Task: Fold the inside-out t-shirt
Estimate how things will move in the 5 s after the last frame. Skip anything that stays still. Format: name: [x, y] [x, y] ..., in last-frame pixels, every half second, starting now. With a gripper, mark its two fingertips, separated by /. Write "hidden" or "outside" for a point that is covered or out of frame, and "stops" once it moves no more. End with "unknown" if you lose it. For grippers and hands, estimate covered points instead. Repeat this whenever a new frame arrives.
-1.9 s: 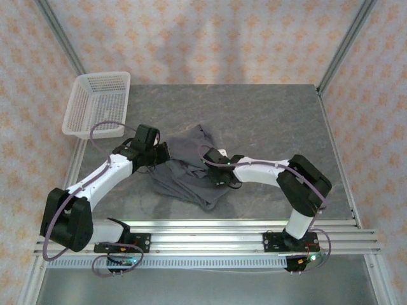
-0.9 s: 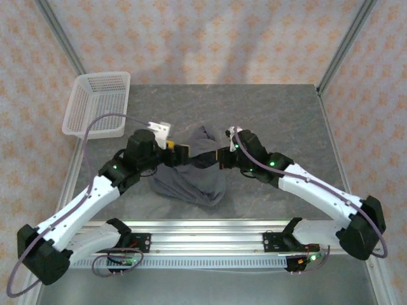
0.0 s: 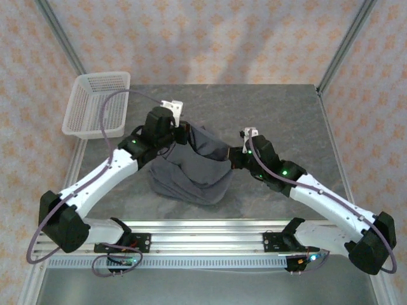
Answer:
dark grey t-shirt: [192, 166] [186, 154] [184, 146] [186, 148] [189, 151] [192, 154] [196, 153] [200, 153] [203, 152] [203, 158] [200, 161]
robot's left gripper: [187, 124]/[187, 124] [186, 108]/[186, 108] [186, 96]/[187, 96] [160, 108]/[172, 104] [169, 153]/[182, 152] [181, 155]/[190, 153] [166, 161]/[180, 157] [184, 136]/[199, 141] [204, 141]/[204, 141] [192, 126]/[192, 126] [193, 130]/[193, 130]
robot's right gripper: [232, 150]/[233, 149] [216, 154]/[226, 150] [186, 133]/[193, 132] [200, 134]/[200, 134] [205, 127]/[205, 127] [204, 127]/[204, 127] [225, 114]/[225, 114] [224, 111]/[224, 111] [224, 114]/[224, 114] [235, 142]/[238, 145] [210, 148]/[222, 143]

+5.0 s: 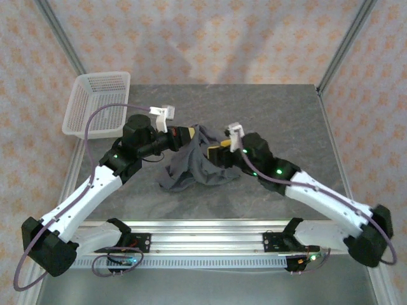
robot's left gripper: [193, 130]/[193, 130] [188, 135]/[188, 135] [174, 142]/[183, 142] [185, 148]/[197, 149] [176, 158]/[188, 155] [194, 146]/[194, 146] [195, 135]/[195, 135] [195, 136]/[195, 136] [193, 138]/[193, 138] [183, 139]/[189, 138] [183, 143]/[194, 152]
robot's right gripper: [210, 148]/[222, 144] [203, 143]/[203, 143] [211, 145]/[211, 145] [206, 149]/[217, 148] [201, 155]/[201, 155] [214, 149]/[214, 149] [220, 149]/[226, 148] [192, 153]/[204, 165] [207, 148]/[207, 148] [217, 145]/[217, 145] [218, 144]/[218, 144]

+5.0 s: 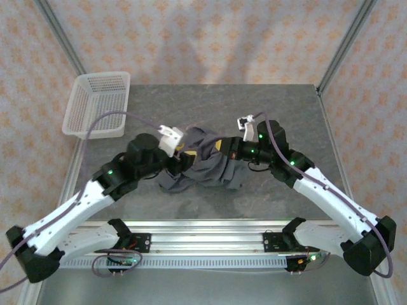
robot's left gripper: [184, 143]/[195, 152] [204, 142]/[208, 145] [213, 133]/[213, 133] [213, 135]/[213, 135] [211, 136]/[211, 136] [195, 133]/[195, 133] [177, 145]/[187, 144] [203, 149]/[203, 149] [201, 152]/[208, 151] [203, 156]/[203, 156] [200, 133]/[200, 133]
robot's right gripper: [218, 144]/[218, 144] [215, 150]/[215, 150] [238, 156]/[242, 157] [226, 158]/[239, 154] [215, 153]/[228, 147] [217, 154]/[217, 154] [220, 146]/[220, 146] [218, 144]/[218, 144] [218, 144]/[218, 144] [221, 142]/[221, 142] [235, 149]/[238, 150]

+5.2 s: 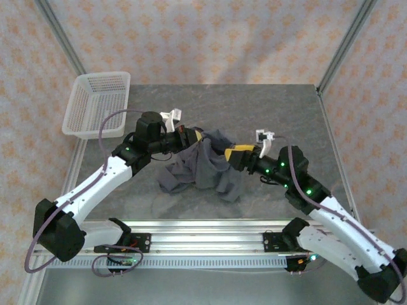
robot's left gripper: [200, 136]/[200, 136] [200, 139]/[200, 139] [200, 140]/[200, 140] [189, 137]/[190, 136] [183, 145]/[191, 150] [193, 161]/[203, 163] [208, 155]/[208, 154] [207, 146]/[207, 146] [207, 145]/[207, 145] [206, 147]/[206, 147] [204, 148]/[204, 148]
robot's right gripper: [227, 150]/[236, 147] [215, 154]/[229, 144] [217, 159]/[222, 156] [221, 146]/[221, 146] [220, 143]/[220, 143] [220, 143]/[220, 143] [221, 142]/[221, 142] [238, 143]/[238, 143] [227, 155]/[236, 152] [210, 154]/[222, 144] [227, 145]/[228, 144]

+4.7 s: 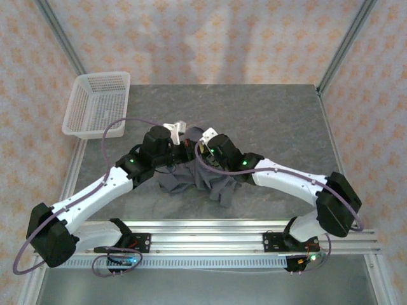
robot's left gripper: [202, 147]/[202, 147] [204, 149]/[204, 149] [194, 147]/[196, 147] [178, 143]/[186, 143] [202, 155]/[207, 154] [209, 153]/[209, 153] [200, 117]/[200, 117] [203, 131]/[203, 131] [200, 134]/[200, 134] stops
robot's right gripper: [209, 150]/[220, 141] [235, 145]/[235, 145] [212, 160]/[212, 160] [220, 147]/[220, 147] [220, 148]/[220, 148] [220, 148]/[220, 148] [228, 149]/[231, 149] [211, 140]/[222, 135] [222, 138]/[233, 137] [242, 154]/[244, 154] [221, 153]/[234, 153]

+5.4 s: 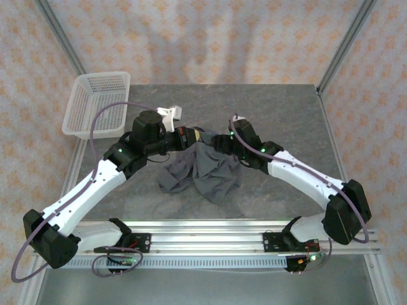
robot's left gripper: [198, 134]/[198, 134] [198, 136]/[198, 136] [200, 138]/[200, 138] [158, 157]/[163, 152] [184, 147]/[192, 146] [196, 150]/[203, 148] [199, 149]/[208, 145] [198, 152]/[208, 148] [206, 145]/[206, 145] [194, 127]/[194, 127] [191, 123]/[191, 123]
robot's right gripper: [218, 140]/[231, 141] [230, 155]/[234, 158] [235, 142]/[244, 146] [213, 160]/[226, 161] [209, 154]/[224, 154] [216, 154]/[231, 154] [218, 156]/[233, 156] [217, 156]/[233, 156] [218, 156]/[233, 156] [193, 156]/[207, 151] [193, 148]/[197, 147]

